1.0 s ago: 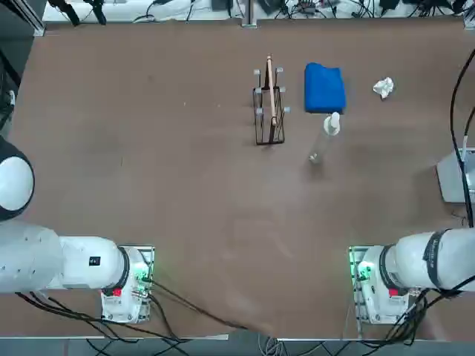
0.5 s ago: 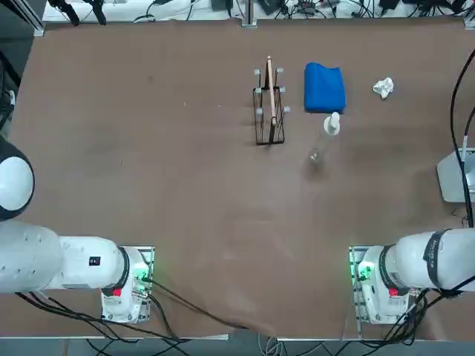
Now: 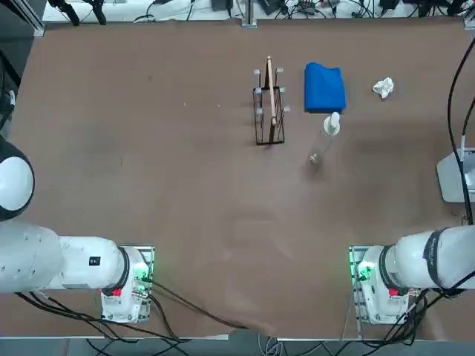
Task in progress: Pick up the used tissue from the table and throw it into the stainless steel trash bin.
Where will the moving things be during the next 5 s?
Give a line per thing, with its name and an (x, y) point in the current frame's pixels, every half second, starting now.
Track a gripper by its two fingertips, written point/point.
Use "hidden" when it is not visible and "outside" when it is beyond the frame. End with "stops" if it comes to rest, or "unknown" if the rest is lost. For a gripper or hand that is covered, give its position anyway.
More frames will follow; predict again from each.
crumpled white tissue: (384, 88) (384, 88) (384, 88) (384, 88) (384, 88) (384, 88) (384, 88) (390, 83) (398, 76) (436, 87) (471, 99)
right gripper: (422, 16)/(450, 15) (420, 27)/(446, 24) (413, 43)/(435, 39) (399, 60)/(419, 56) (391, 70)/(410, 67) (383, 81)/(401, 77) (377, 90)/(392, 87) (382, 87)/(396, 84) (392, 80)/(404, 77) (430, 94)/(440, 90) (467, 109)/(474, 106)

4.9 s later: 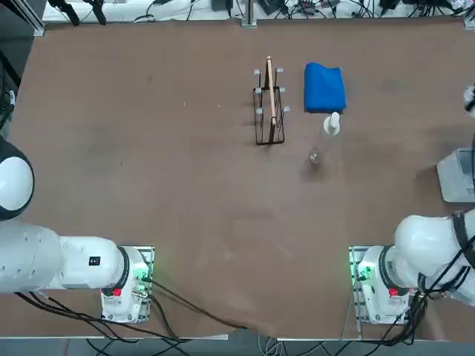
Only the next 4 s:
crumpled white tissue: (471, 99) hidden (467, 151) (469, 167) (469, 173) stops
right gripper: (467, 109)/(474, 106) outside (468, 148)/(474, 151) outside outside outside outside outside outside

